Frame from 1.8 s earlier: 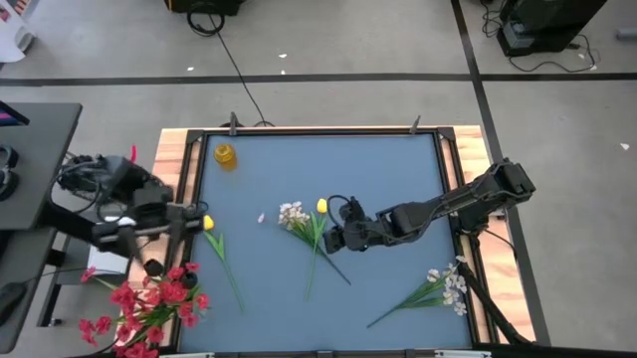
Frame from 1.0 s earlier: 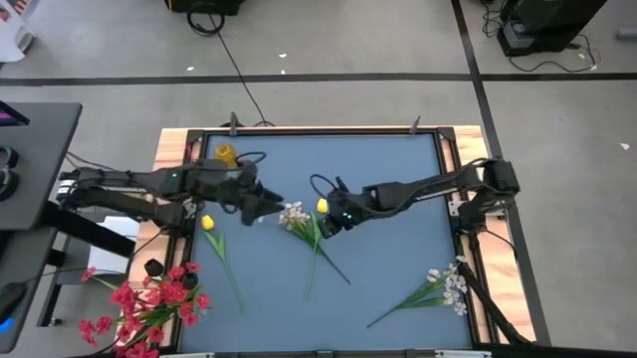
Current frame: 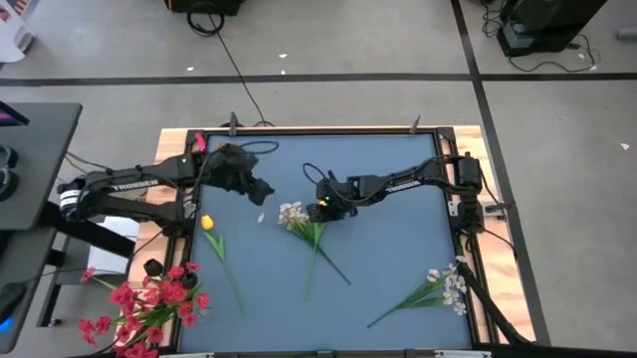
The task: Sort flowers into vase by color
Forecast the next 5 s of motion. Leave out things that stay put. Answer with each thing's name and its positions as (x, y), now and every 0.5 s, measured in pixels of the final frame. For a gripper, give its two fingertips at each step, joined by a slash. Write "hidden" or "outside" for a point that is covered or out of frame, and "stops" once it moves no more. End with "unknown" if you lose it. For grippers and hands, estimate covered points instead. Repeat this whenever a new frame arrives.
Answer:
yellow tulip: (317, 239) (310, 209) (306, 176) (301, 162) (300, 163) (264, 143) (229, 123) (207, 112) (203, 114) (207, 114) (211, 114)
robot's left gripper: (265, 185)/(274, 191) (264, 176)/(271, 181) (273, 173)/(278, 179) (292, 162)/(295, 169) (301, 161)/(303, 165) (290, 150)/(290, 150) (235, 113)/(235, 113) (205, 105)/(205, 105) (200, 111)/(200, 111) (202, 115)/(209, 116) (193, 119)/(205, 120)
robot's right gripper: (315, 221)/(322, 221) (315, 209)/(315, 209) (303, 162)/(303, 162) (300, 147)/(300, 147) (298, 149)/(299, 149) (300, 145)/(303, 141) (305, 146)/(310, 141) (308, 144)/(313, 140) (309, 144)/(313, 140) (322, 162)/(329, 160) (338, 185)/(346, 185)

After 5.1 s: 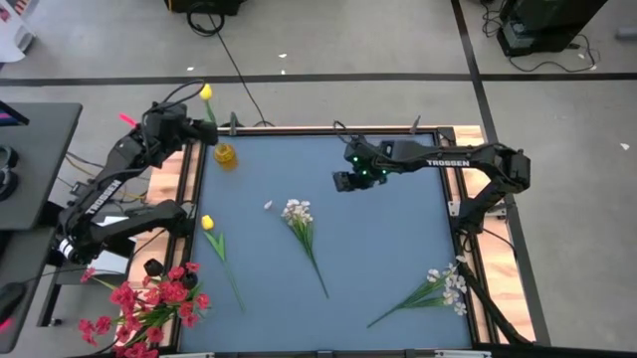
white flower bunch: (432, 293) (432, 293) (432, 293) (432, 293) (432, 293) (432, 293) (432, 294) (420, 300) (392, 310) (344, 293) (309, 262)
robot's left gripper: (191, 119)/(202, 121) (212, 127)/(220, 131) (247, 151)/(250, 155) (273, 189)/(274, 196) (274, 201)/(275, 210) (274, 202)/(274, 211) (274, 201)/(274, 210) (274, 200)/(274, 209) (274, 199)/(274, 209) (270, 212)/(267, 223) (276, 216)/(272, 227)
robot's right gripper: (340, 190)/(348, 189) (350, 228)/(359, 226) (359, 264)/(368, 260) (373, 295)/(384, 295) (391, 302)/(403, 302) (421, 318)/(421, 306) (426, 301)/(422, 288) (425, 301)/(425, 295) (396, 304)/(396, 303) (329, 292)/(330, 291) (299, 254)/(300, 255)

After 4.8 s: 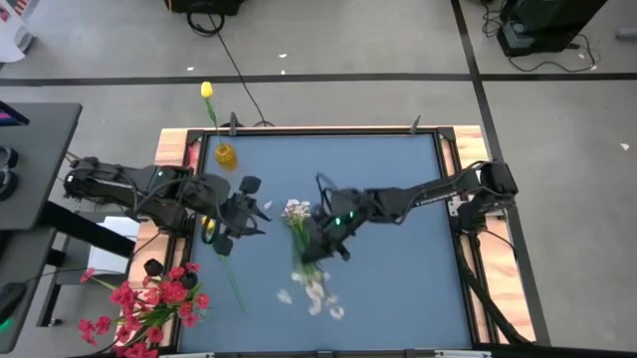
white flower bunch: (309, 271) (309, 248) (304, 226) (296, 204) (288, 182) (261, 152) (222, 117) (199, 104) (196, 109) (190, 118) (186, 124)
robot's left gripper: (270, 221)/(266, 232) (288, 216)/(283, 229) (295, 207)/(293, 218) (294, 209)/(294, 209) (279, 191)/(279, 191) (257, 157)/(257, 157) (224, 127)/(224, 127) (213, 121)/(214, 121) (211, 125)/(212, 125) (208, 131)/(209, 131) (208, 137)/(216, 137)
robot's right gripper: (302, 266)/(303, 266) (297, 239)/(298, 240) (299, 224)/(300, 225) (294, 214)/(296, 217) (284, 186)/(285, 189) (299, 174)/(298, 172) (308, 187)/(311, 183) (311, 163)/(315, 158) (311, 163)/(315, 157) (312, 159)/(316, 154) (319, 161)/(325, 156)

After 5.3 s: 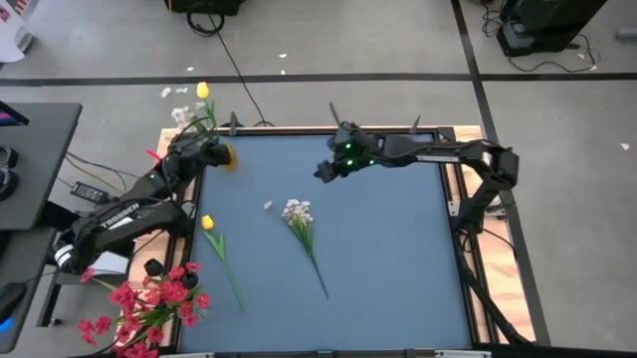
yellow tulip: (220, 254) (220, 254) (220, 254) (220, 254) (220, 254) (220, 254) (220, 254) (221, 253) (226, 251) (234, 246) (236, 246)
robot's left gripper: (206, 139)/(218, 139) (196, 140)/(215, 141) (187, 141)/(209, 142) (193, 165)/(213, 167) (205, 179)/(225, 182) (220, 209)/(238, 210) (214, 239)/(231, 239) (211, 250)/(229, 249) (222, 251)/(231, 250) (231, 243)/(232, 243) (233, 242)/(239, 243)
robot's right gripper: (314, 175)/(321, 173) (304, 192)/(312, 190) (309, 196)/(316, 193) (308, 198)/(316, 196) (309, 199)/(316, 196) (316, 203)/(323, 200) (317, 206)/(325, 203) (319, 204)/(327, 201) (319, 203)/(326, 199) (319, 208)/(326, 204) (319, 218)/(326, 213)

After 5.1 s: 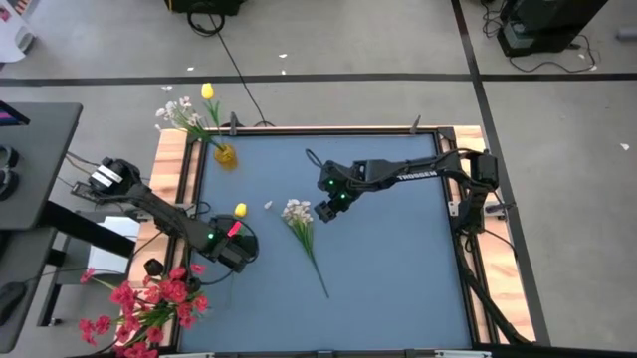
yellow tulip: (236, 246) (244, 245) (250, 200) (252, 150) (240, 126) (219, 116) (209, 113) stops
robot's left gripper: (233, 243)/(239, 243) (243, 245)/(243, 245) (251, 207)/(252, 207) (257, 145)/(258, 146) (240, 127)/(241, 127) (221, 114)/(222, 114) (211, 112)/(212, 113) (209, 115)/(209, 115) (208, 123)/(213, 123) (208, 133)/(219, 134) (213, 138)/(223, 138)
robot's right gripper: (319, 219)/(327, 215) (320, 221)/(327, 216) (320, 221)/(328, 217) (319, 216)/(326, 212) (319, 210)/(326, 204) (317, 202)/(324, 196) (317, 202)/(323, 195) (318, 197)/(324, 191) (317, 196)/(325, 192) (313, 190)/(322, 184) (316, 198)/(325, 190)

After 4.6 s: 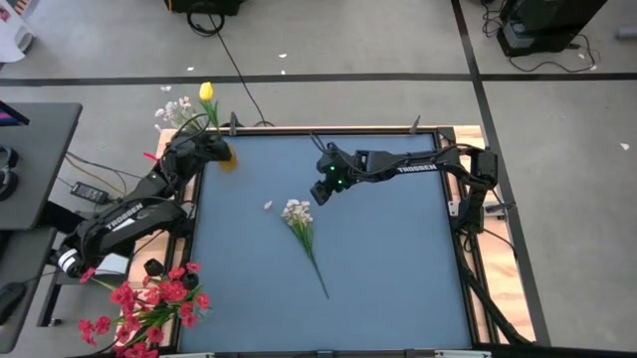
white flower bunch: (302, 230) (302, 230) (302, 230) (302, 230) (302, 230) (303, 229) (301, 227) (290, 215) (285, 194) (281, 174) (277, 164)
robot's left gripper: (209, 135)/(221, 135) (214, 138)/(223, 138) (221, 145)/(228, 146) (222, 160)/(234, 161) (211, 172)/(224, 174) (232, 183)/(241, 187) (241, 188)/(249, 193) (244, 186)/(252, 191) (256, 179)/(260, 183) (275, 175)/(275, 182) (277, 175)/(277, 182)
robot's right gripper: (312, 192)/(321, 185) (317, 198)/(325, 190) (319, 205)/(327, 197) (319, 230)/(326, 221) (315, 242)/(324, 233) (304, 248)/(312, 240) (307, 248)/(309, 246) (298, 224)/(298, 224) (287, 188)/(287, 188) stops

